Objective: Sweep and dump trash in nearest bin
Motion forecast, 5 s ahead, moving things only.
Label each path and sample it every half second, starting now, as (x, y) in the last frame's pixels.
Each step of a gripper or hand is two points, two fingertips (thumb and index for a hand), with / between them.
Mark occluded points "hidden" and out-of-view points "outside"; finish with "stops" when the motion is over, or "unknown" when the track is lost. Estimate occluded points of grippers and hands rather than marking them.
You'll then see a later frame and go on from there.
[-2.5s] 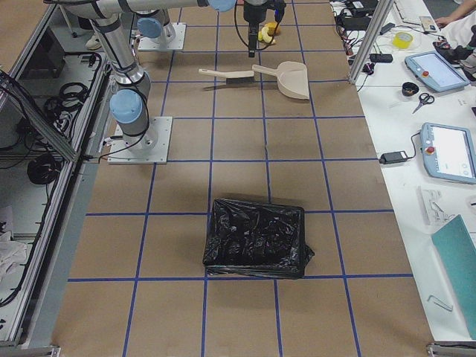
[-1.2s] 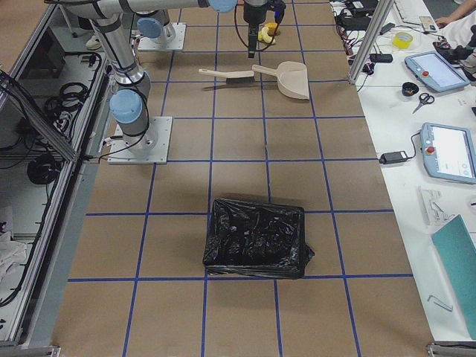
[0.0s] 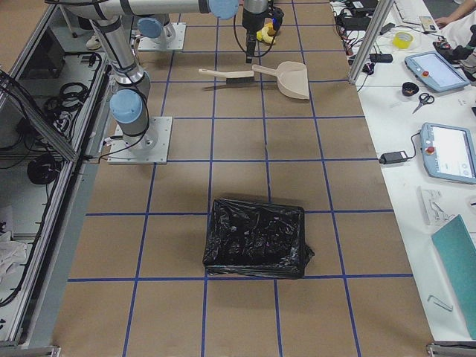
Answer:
robot's left gripper: outside outside outside outside outside outside outside outside (279, 24)/(279, 33) (279, 56)/(278, 67) (269, 70)/(268, 80)
robot's right gripper: (250, 47)/(249, 62) (244, 46)/(245, 60) (238, 43)/(240, 56) (230, 50)/(233, 62) (221, 62)/(223, 73) (219, 68)/(220, 80) (215, 68)/(216, 79) (213, 67)/(214, 76) stops

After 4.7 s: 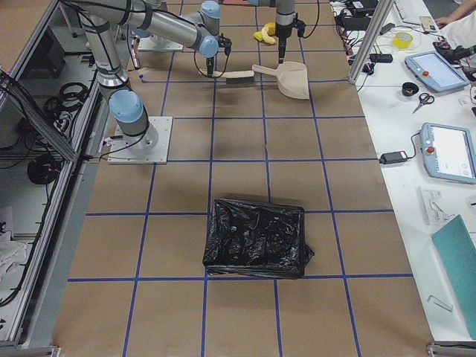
cream hand brush with black bristles: (231, 76) (231, 76) (231, 76) (231, 76) (231, 75) (231, 75) (234, 76) (235, 79) (234, 84) (235, 87) (239, 87)
beige dustpan: (289, 78) (289, 79) (290, 78) (291, 77) (291, 77) (290, 78) (290, 78) (290, 77) (290, 76) (291, 75) (290, 64)
robot's left gripper: (274, 65)/(274, 75) (268, 70)/(267, 81) (265, 73)/(265, 77) (270, 67)/(269, 71) (267, 71)/(267, 72) (266, 72)/(265, 76) (266, 68)/(264, 77) (266, 67)/(264, 75) (266, 69)/(265, 73) (267, 67)/(266, 71) (271, 61)/(269, 65)
robot's right gripper: (210, 68)/(210, 77) (211, 69)/(211, 77) (211, 70)/(211, 78) (210, 71)/(210, 78) (211, 73)/(211, 76) (211, 73)/(211, 76) (213, 74)/(213, 77) (213, 75)/(213, 79) (211, 78)/(210, 81) (212, 81)/(211, 84) (214, 84)/(213, 87)

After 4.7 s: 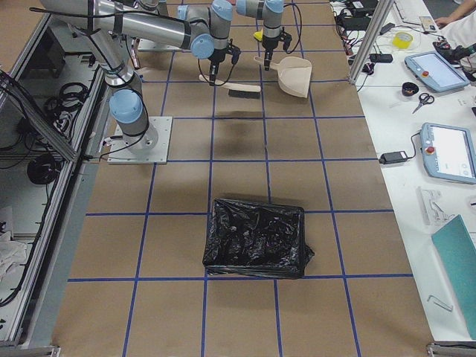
cream hand brush with black bristles: (236, 88) (240, 87) (245, 86) (252, 79) (262, 67) (273, 54) (274, 49) (273, 46) (268, 43) (264, 42) (260, 41)
beige dustpan: (292, 74) (289, 58) (287, 41) (284, 29) (282, 20) (279, 12) (276, 12) (272, 13) stops
robot's left gripper: (267, 67)/(266, 70) (273, 54)/(272, 58) (270, 28)/(267, 30) (267, 4)/(263, 5) outside outside outside stops
robot's right gripper: (212, 82)/(212, 85) (214, 85)/(214, 88) (218, 83)/(217, 86) (229, 72)/(228, 75) (243, 58)/(244, 61) (253, 45)/(253, 49) (253, 42)/(253, 46) (253, 37)/(252, 40) (251, 34)/(249, 36) (244, 31)/(241, 34) (239, 33)/(237, 35)

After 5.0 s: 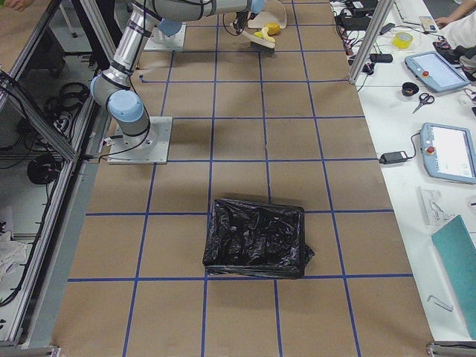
cream hand brush with black bristles: (260, 42) (261, 37) (263, 32) (261, 26) (259, 19) (258, 13) (258, 11) (259, 15) (261, 24) (259, 35) (245, 54)
yellow sponge piece: (258, 36) (258, 33) (259, 30) (259, 26) (259, 22) (260, 18) (260, 17) (260, 16) stops
curved pale yellow food scrap: (268, 36) (267, 31) (266, 26) (268, 22) (269, 18) (270, 15) (271, 15) (271, 14) stops
orange bread roll: (272, 29) (273, 27) (274, 24) (277, 23) (279, 21) (281, 19) stops
green-handled reacher tool: (1, 2) hidden hidden hidden hidden (43, 168) (38, 182) (31, 190) (24, 194) (20, 196) (28, 187)
human hand on the left: (5, 3)/(9, 8) outside outside outside outside (28, 116)/(32, 126) (18, 133)/(23, 143) (12, 137)/(16, 147) (8, 134)/(10, 144) (4, 131)/(5, 142) outside
robot's right gripper: (239, 33)/(237, 35) (242, 31)/(241, 33) (244, 28)/(243, 31) (243, 25)/(242, 28) (240, 18)/(239, 21) (234, 10)/(234, 14) (236, 6)/(235, 10) (248, 10)/(247, 13) (245, 22)/(244, 25) (228, 43)/(228, 47) (217, 58)/(216, 61)

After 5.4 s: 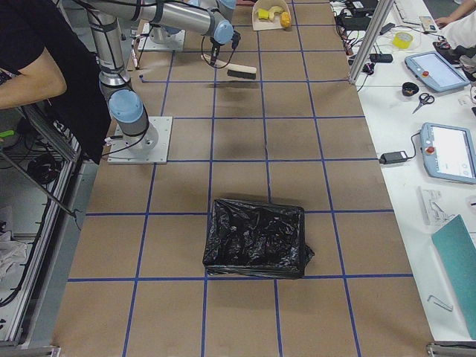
beige dustpan: (271, 13) (270, 14) (270, 15) (269, 15) (269, 15) (270, 16) (270, 15) (271, 13) (270, 8) (269, 3) hidden
yellow sponge piece: (263, 14) (263, 15) (262, 15) (262, 16) (262, 17) (262, 17) (262, 17) (264, 14) (263, 8) (261, 2) hidden
curved pale yellow food scrap: (274, 12) (274, 12) (273, 13) (273, 14) (273, 15) (273, 16) (273, 15) (274, 12) (273, 6) (272, 1) hidden
orange bread roll: (286, 19) (285, 20) (284, 20) (284, 20) (284, 21) (284, 21) (284, 20) (286, 18) (285, 10) (284, 3) hidden
green-handled reacher tool: (33, 180) (38, 152) (42, 124) (46, 108) (49, 105) (53, 101) (56, 92) (59, 71) hidden hidden hidden
human hand on the left: outside outside (21, 32)/(25, 47) (22, 31)/(26, 47) (23, 30)/(29, 47) (28, 31)/(33, 47) (35, 30)/(39, 44) (41, 17)/(43, 30) outside outside outside
robot's left gripper: outside outside outside (264, 0)/(262, 0) (267, 0)/(259, 1) (266, 0)/(260, 1) outside outside outside outside outside

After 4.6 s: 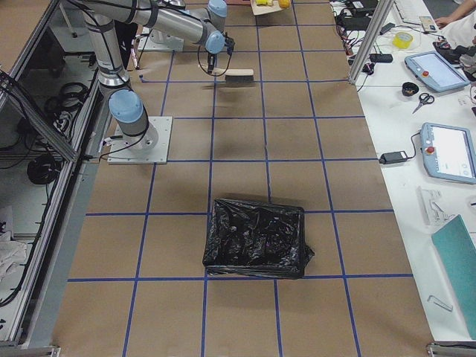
beige dustpan: (269, 2) hidden hidden hidden hidden hidden hidden hidden (305, 13) (302, 29) (299, 51)
robot's left gripper: outside outside outside outside outside outside outside outside outside (285, 19)/(284, 23) (281, 44)/(280, 48)
robot's right gripper: (210, 70)/(210, 73) (210, 70)/(209, 73) (209, 71)/(209, 74) (209, 70)/(209, 75) (211, 69)/(210, 74) (216, 63)/(216, 70) (228, 50)/(227, 60) (245, 40)/(246, 52) (261, 45)/(264, 58) (260, 41)/(263, 54) (259, 35)/(261, 50)

